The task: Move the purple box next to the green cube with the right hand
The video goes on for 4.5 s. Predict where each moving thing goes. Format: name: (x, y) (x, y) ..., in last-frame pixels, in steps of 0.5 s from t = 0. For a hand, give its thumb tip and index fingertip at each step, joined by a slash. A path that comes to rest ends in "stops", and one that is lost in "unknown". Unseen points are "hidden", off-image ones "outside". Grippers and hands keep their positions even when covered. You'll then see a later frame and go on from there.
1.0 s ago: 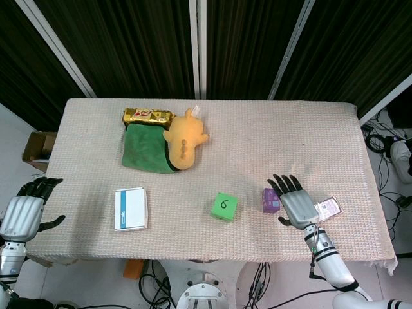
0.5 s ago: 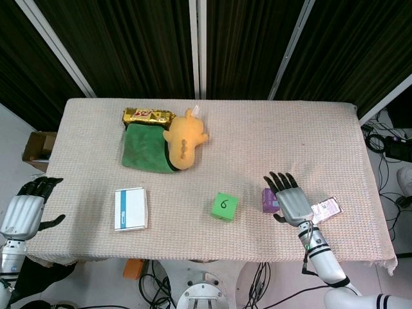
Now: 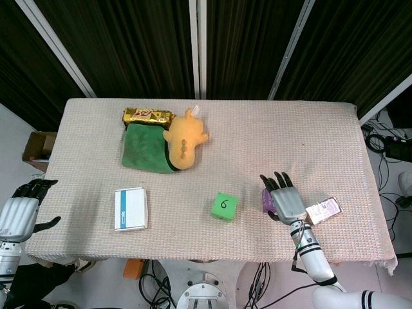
purple box: (271, 200) (271, 196) (265, 192) (268, 192) (268, 193) (263, 193) (253, 194) (253, 196) (258, 198) (258, 197)
right robot hand: (269, 212)/(261, 175) (268, 207)/(261, 171) (264, 204)/(259, 169) (273, 205)/(264, 171) (271, 206)/(259, 172) (262, 205)/(250, 172) (251, 205)/(247, 169) (253, 206)/(253, 170) (260, 211)/(257, 172) (274, 214)/(269, 171)

